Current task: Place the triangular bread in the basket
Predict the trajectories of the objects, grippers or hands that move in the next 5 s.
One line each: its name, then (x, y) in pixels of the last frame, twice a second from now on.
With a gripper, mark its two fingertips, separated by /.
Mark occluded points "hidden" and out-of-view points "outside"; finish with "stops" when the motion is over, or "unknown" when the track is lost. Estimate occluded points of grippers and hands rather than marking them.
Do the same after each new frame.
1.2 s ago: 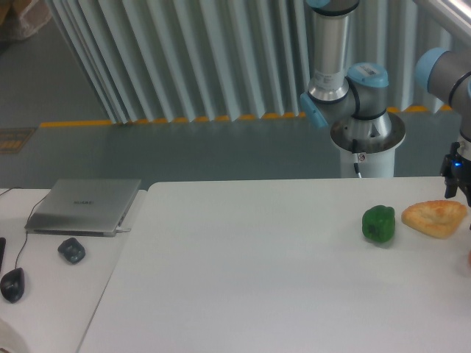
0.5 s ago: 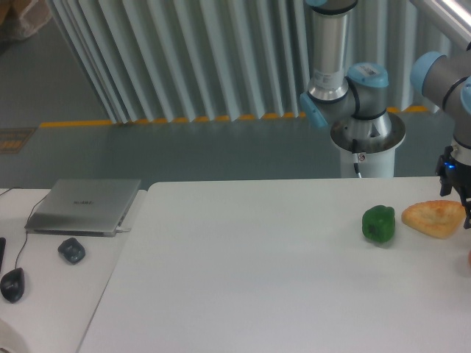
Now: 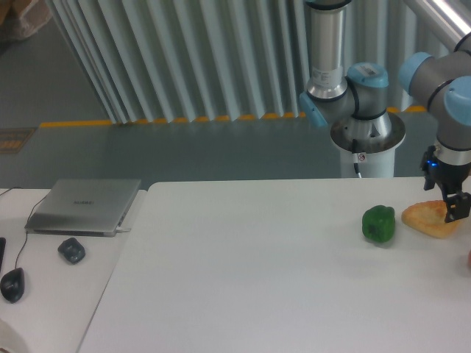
triangular bread: (434, 218) (434, 218) (434, 218) (434, 218) (434, 218) (434, 218) (434, 218) (434, 218) (435, 215) (442, 210) (456, 213)
gripper: (451, 220)/(430, 190) (446, 216)/(430, 185) (448, 218)/(438, 185) (460, 230)/(448, 198) (459, 237)/(446, 205) (448, 232)/(438, 200) (441, 224)/(435, 191) (440, 224)/(434, 191) (439, 214)/(437, 208) (448, 205)/(447, 202) (462, 209)/(460, 206)

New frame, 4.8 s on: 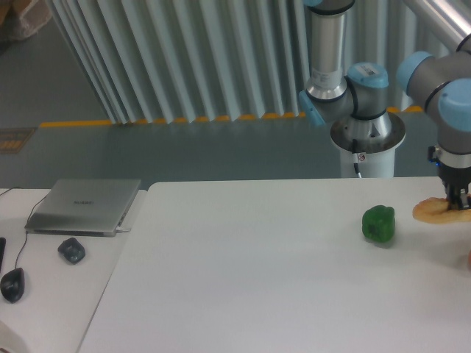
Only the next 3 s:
triangular bread: (445, 210) (469, 215) hidden hidden hidden hidden hidden
gripper: (452, 207)/(451, 204) outside outside outside outside outside outside

